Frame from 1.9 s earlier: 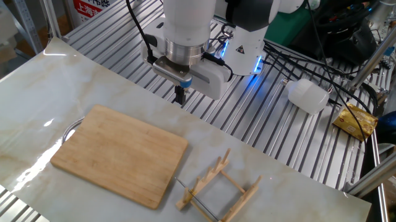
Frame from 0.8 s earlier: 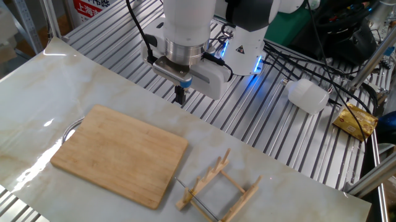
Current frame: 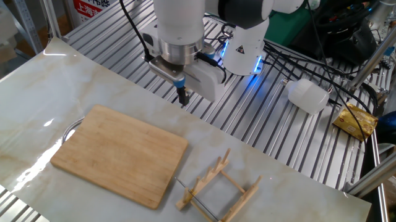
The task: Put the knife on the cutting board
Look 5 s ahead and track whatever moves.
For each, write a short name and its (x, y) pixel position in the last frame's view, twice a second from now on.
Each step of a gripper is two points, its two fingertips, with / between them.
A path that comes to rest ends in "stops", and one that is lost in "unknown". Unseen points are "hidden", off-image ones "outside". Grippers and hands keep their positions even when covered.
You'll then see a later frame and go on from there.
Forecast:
gripper: (184, 103)/(184, 103) (189, 106)/(189, 106) (200, 114)/(200, 114) (202, 121)/(202, 121) (203, 122)/(203, 122) (203, 122)/(203, 122) (203, 123)/(203, 123) (207, 133)/(207, 133) (214, 156)/(214, 156) (212, 168)/(212, 168) (211, 181)/(211, 181)

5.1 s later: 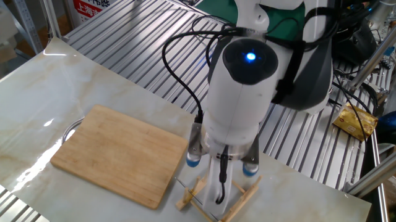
gripper: (211, 185)/(211, 185) (208, 192)/(208, 192) (206, 197)/(206, 197) (204, 198)/(204, 198) (203, 199)/(203, 199) (204, 199)/(204, 199) (205, 198)/(205, 198) (205, 198)/(205, 198) (205, 198)/(205, 198) (205, 198)/(205, 198) (214, 177)/(199, 205)

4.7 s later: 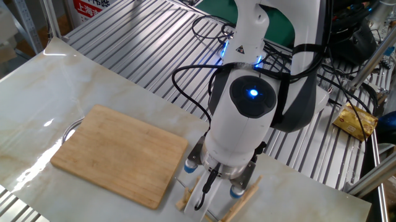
gripper: (210, 188)/(199, 208) (215, 175)/(199, 204) (221, 159)/(205, 187) (228, 139)/(214, 168) (227, 134)/(219, 165) (221, 131)/(221, 163) (213, 128)/(219, 161) (202, 126)/(215, 157) (190, 125)/(209, 153) (178, 124)/(201, 150) (164, 125)/(192, 147)

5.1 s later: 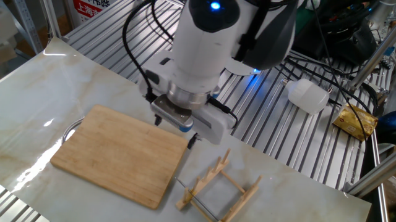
gripper: (161, 125)/(190, 146) (155, 126)/(185, 145) (161, 130)/(190, 150) (173, 132)/(198, 157) (183, 134)/(203, 162) (195, 137)/(209, 168) (205, 141)/(214, 174) (211, 145)/(218, 178) (212, 146)/(218, 178) (214, 147)/(218, 179) (216, 158)/(218, 191)

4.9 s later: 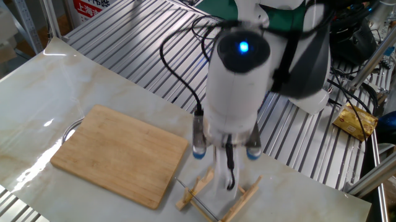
steel kitchen knife: (213, 216) (213, 216) (213, 216) (213, 216) (213, 216) (214, 215) (216, 214) (217, 213) (218, 212) (220, 212) (221, 211)
gripper: (216, 154)/(218, 187) (215, 172)/(213, 205) (213, 181)/(207, 214) (211, 186)/(204, 219) (211, 192)/outside (209, 191)/outside stops

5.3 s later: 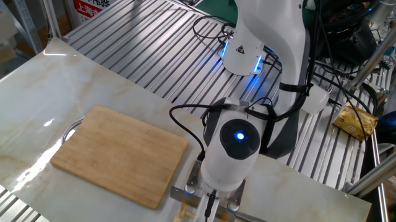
steel kitchen knife: (222, 210) (223, 203) (225, 194) (225, 186) (225, 176) (221, 169) (215, 161) (203, 157) (192, 154) (178, 154) (165, 154)
wooden peg rack: (211, 195) (210, 192) (210, 188) stops
gripper: (208, 193)/outside (204, 204)/(204, 204) (208, 191)/(208, 191) (209, 180)/(209, 181) (208, 177)/(208, 177) (206, 171)/(206, 171) (201, 166)/(201, 166) (193, 164)/(193, 164) (182, 161)/(182, 162) (166, 159)/(166, 160) (160, 160)/(160, 160)

